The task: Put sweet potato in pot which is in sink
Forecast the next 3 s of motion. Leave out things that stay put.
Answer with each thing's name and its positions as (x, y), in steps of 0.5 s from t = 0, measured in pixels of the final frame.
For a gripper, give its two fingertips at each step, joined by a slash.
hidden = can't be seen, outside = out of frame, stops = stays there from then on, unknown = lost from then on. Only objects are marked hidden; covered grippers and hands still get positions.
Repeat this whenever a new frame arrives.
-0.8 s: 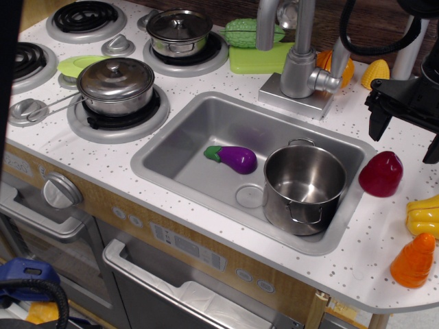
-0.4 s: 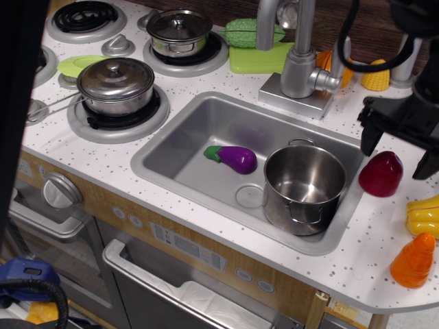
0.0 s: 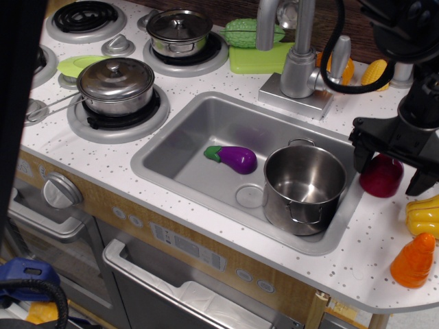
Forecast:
dark red toy sweet potato: (381, 175) (381, 175) (381, 175) (380, 173) (374, 165) (342, 147) (306, 191)
black robot gripper: (359, 171)/(411, 195) (348, 178)/(398, 202) (354, 168)/(403, 192) (360, 163)/(404, 184) (357, 156)/(397, 176) (328, 136)/(363, 158) (305, 130)/(345, 157)

